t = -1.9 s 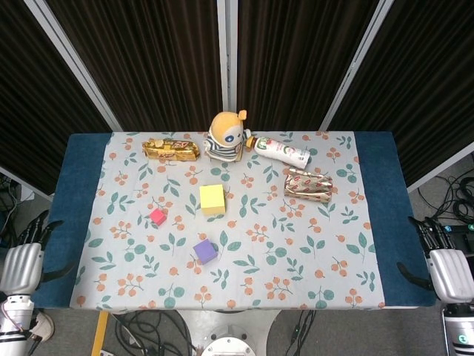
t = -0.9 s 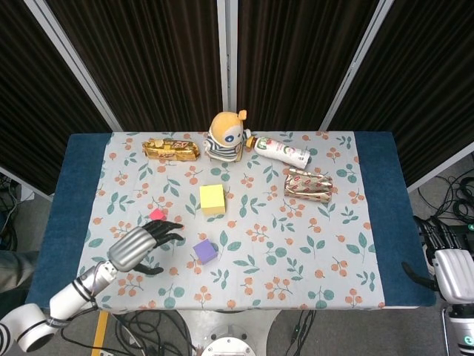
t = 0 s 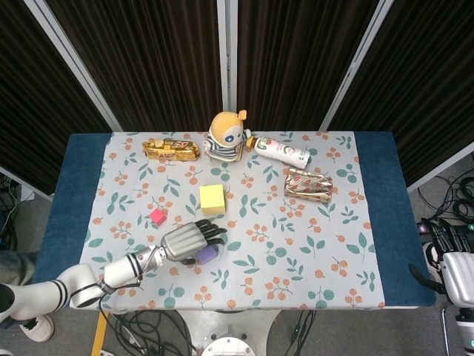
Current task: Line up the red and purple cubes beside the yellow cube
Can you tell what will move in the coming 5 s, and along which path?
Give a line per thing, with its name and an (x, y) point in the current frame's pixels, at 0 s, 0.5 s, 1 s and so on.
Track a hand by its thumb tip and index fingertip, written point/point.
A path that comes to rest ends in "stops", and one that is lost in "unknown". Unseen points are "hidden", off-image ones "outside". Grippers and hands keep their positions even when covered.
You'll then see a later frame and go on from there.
purple cube: (205, 251) (206, 251) (193, 243) (177, 220) (179, 205) (187, 201) (188, 202) (188, 202) (189, 202) (193, 201) (194, 201)
left robot hand: (195, 262)/(224, 243) (199, 260)/(222, 245) (189, 252)/(203, 236) (176, 229)/(182, 211) (179, 215)/(183, 195) (185, 213)/(190, 191) (180, 211)/(186, 183) (172, 208)/(180, 174) (173, 204)/(179, 165) (184, 203)/(192, 165) (184, 202)/(190, 164)
right robot hand: (410, 265)/(421, 218) (412, 266)/(425, 219) (412, 265)/(426, 219) (411, 265)/(424, 219) (412, 265)/(425, 219) (416, 266)/(430, 220) (417, 266)/(431, 220) stops

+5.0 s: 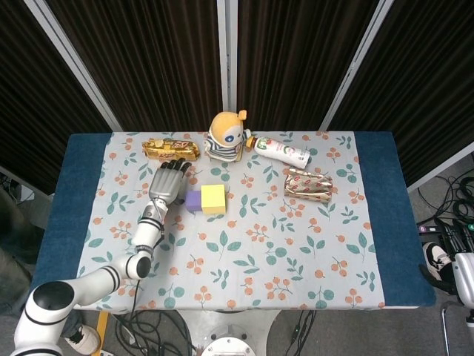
red cube: hidden (158, 217) (158, 217) (158, 217) (157, 217) (158, 210) (166, 201) (174, 200) stops
left robot hand: (184, 202)/(190, 164) (173, 209)/(178, 176) (156, 231)/(163, 204) (156, 229)/(165, 209) (155, 226)/(163, 211) (156, 218)/(160, 203) (163, 208)/(165, 193) (172, 208)/(174, 193) (173, 210)/(176, 194) (173, 211)/(176, 187) (170, 211)/(173, 180)
right robot hand: (420, 265)/(434, 219) (414, 263)/(427, 217) (410, 262)/(421, 216) (412, 263)/(423, 217) (412, 263)/(424, 217) (411, 262)/(423, 216) (412, 262)/(425, 216) (415, 263)/(428, 216) stops

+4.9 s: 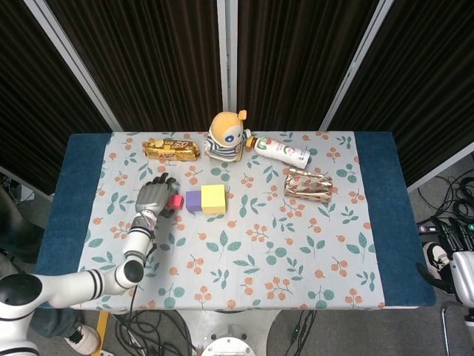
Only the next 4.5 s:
red cube: (176, 202) (176, 202) (176, 202) (180, 202) (180, 202) (180, 202) (184, 200) stops
left robot hand: (173, 212)/(176, 182) (159, 208)/(162, 172) (167, 202)/(168, 165) (173, 204)/(173, 168) (173, 204)/(175, 167) (173, 204)/(174, 166) (177, 202)/(180, 165) (173, 202)/(174, 164) (139, 210)/(134, 169) (101, 222)/(90, 179)
right robot hand: (417, 263)/(431, 217) (417, 263)/(431, 217) (418, 263)/(433, 217) (419, 263)/(434, 217) (421, 263)/(435, 217) (421, 264)/(436, 217) (422, 264)/(437, 218) (422, 264)/(437, 218) (415, 263)/(427, 217) (404, 262)/(415, 216)

